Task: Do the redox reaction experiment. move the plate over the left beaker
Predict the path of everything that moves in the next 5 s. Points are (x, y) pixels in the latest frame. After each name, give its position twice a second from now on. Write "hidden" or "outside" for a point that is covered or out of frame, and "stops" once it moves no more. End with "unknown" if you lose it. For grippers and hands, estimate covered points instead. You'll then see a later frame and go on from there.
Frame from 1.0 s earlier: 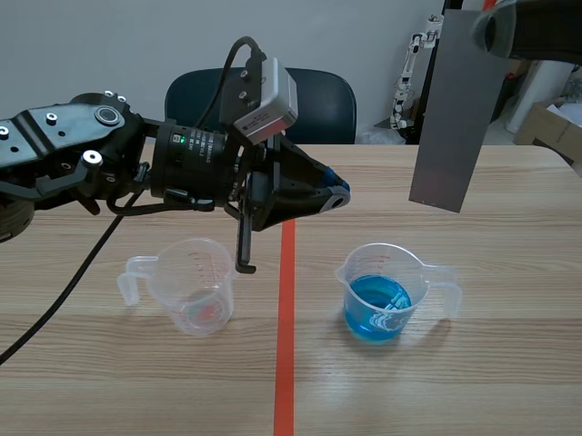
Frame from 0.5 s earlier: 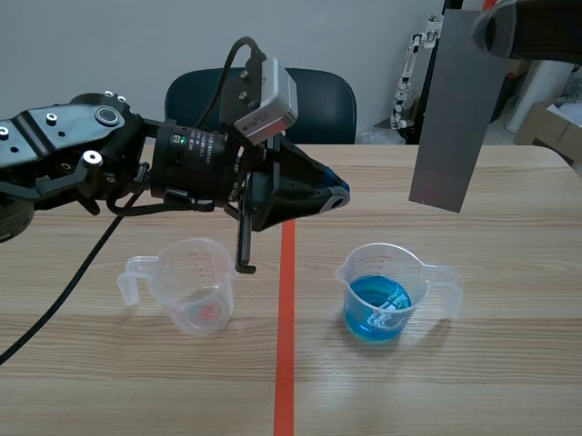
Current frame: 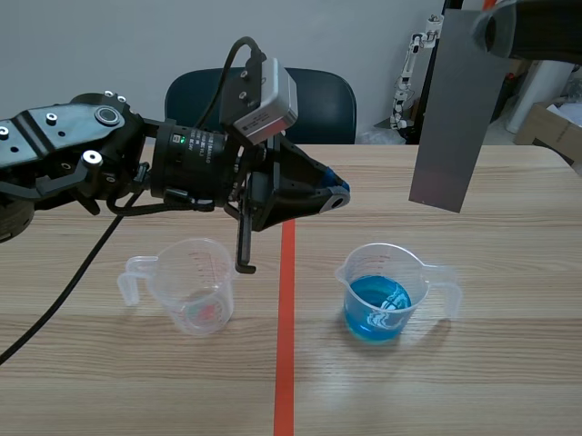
gray metal plate with red tape: (457, 109) (455, 103) (446, 113) (429, 124) (405, 126) (359, 133) (302, 148) (244, 163) (191, 174) (142, 179) (117, 179)
robot's left gripper: (337, 201) (319, 205) (153, 228) (6, 306) outside outside outside outside outside stops
robot's right gripper: (486, 27) (486, 19) (478, 30) (451, 56) (430, 56) (372, 70) (333, 54) (245, 92) (177, 135) (123, 128) (84, 107)

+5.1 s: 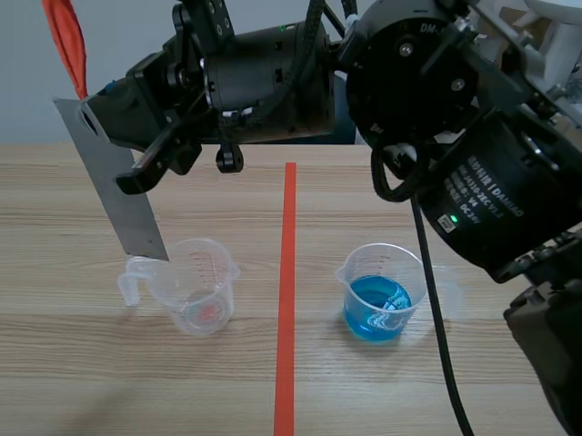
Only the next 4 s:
gray metal plate with red tape: (115, 178) (103, 142) (109, 138) (109, 138) (110, 139) (114, 144) stops
robot's right gripper: (86, 106) (78, 60) (80, 60) (80, 61) (81, 63) (85, 69) stops

